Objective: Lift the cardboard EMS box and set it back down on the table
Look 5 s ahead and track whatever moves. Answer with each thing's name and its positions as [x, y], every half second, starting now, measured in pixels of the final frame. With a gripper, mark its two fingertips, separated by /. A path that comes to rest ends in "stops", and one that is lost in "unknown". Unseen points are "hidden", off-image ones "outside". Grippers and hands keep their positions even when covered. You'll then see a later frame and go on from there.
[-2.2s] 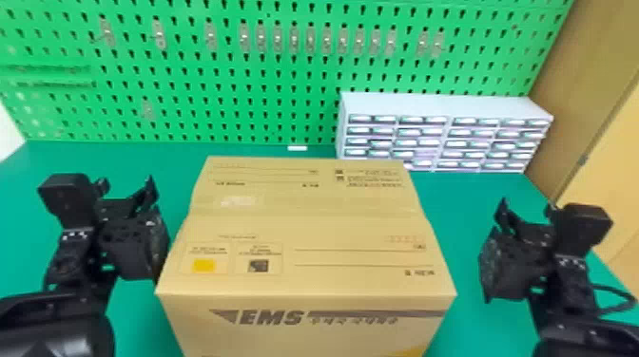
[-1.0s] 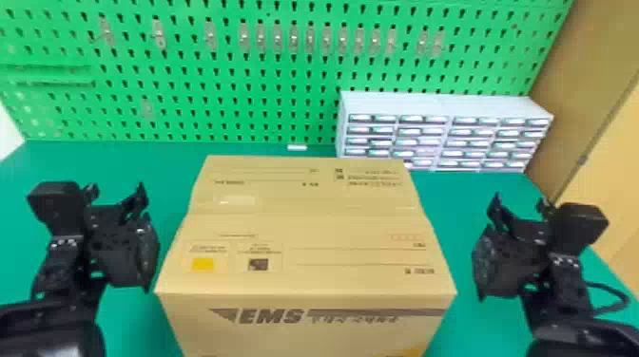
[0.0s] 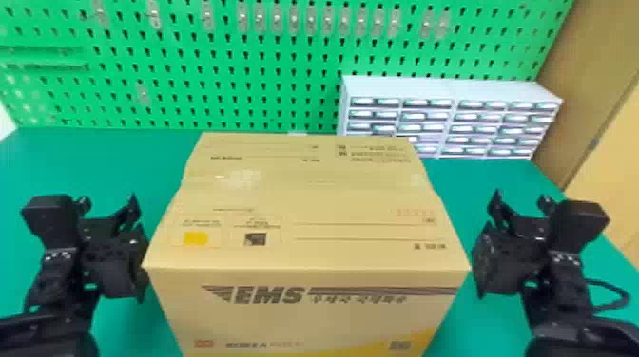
cardboard EMS box: [307, 247] [307, 237] [307, 235] [307, 235] [307, 235] [309, 235] [316, 234] [316, 233] [315, 218] [313, 192] [313, 181]
left gripper: [85, 197]/[134, 194] [86, 197]/[135, 193] [86, 197]/[135, 193] [92, 196]/[140, 193] [115, 192]/[161, 189] [140, 187]/[186, 186] [152, 185]/[198, 184] [152, 182]/[198, 181] [148, 165]/[195, 164] [139, 132]/[189, 131] [136, 117]/[186, 116]
right gripper: [497, 189]/[543, 196] [497, 191]/[544, 197] [498, 191]/[545, 197] [495, 186]/[542, 191] [478, 174]/[525, 177] [457, 169]/[502, 171] [445, 169]/[490, 171] [445, 166]/[490, 169] [444, 150]/[490, 153] [446, 120]/[494, 123] [448, 108]/[498, 111]

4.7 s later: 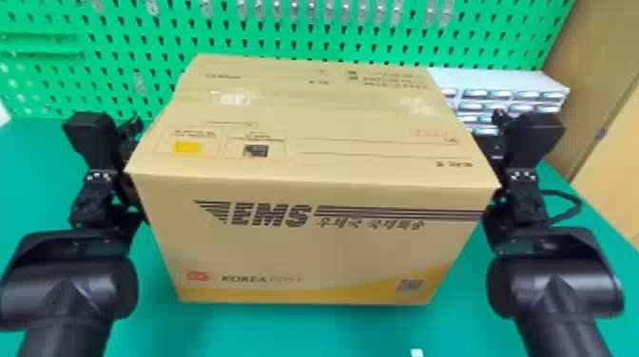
cardboard EMS box: [313, 181] [313, 181] [313, 183] [311, 183] [312, 189] [314, 205] [313, 224] [309, 232] stops
left gripper: [136, 117]/[186, 116] [136, 117]/[186, 116] [138, 121]/[188, 120] [137, 121]/[187, 120] [139, 126]/[188, 125] [146, 141]/[194, 140] [150, 158]/[197, 157] [146, 174]/[192, 173] [128, 174]/[173, 174] [117, 176]/[161, 176] [107, 179]/[152, 178]
right gripper: [447, 108]/[497, 111] [448, 108]/[498, 111] [448, 107]/[498, 110] [447, 105]/[497, 108] [446, 110]/[496, 113] [446, 124]/[494, 127] [442, 146]/[488, 149] [437, 168]/[482, 171] [462, 173]/[506, 176] [477, 178]/[522, 183] [488, 185]/[533, 191]

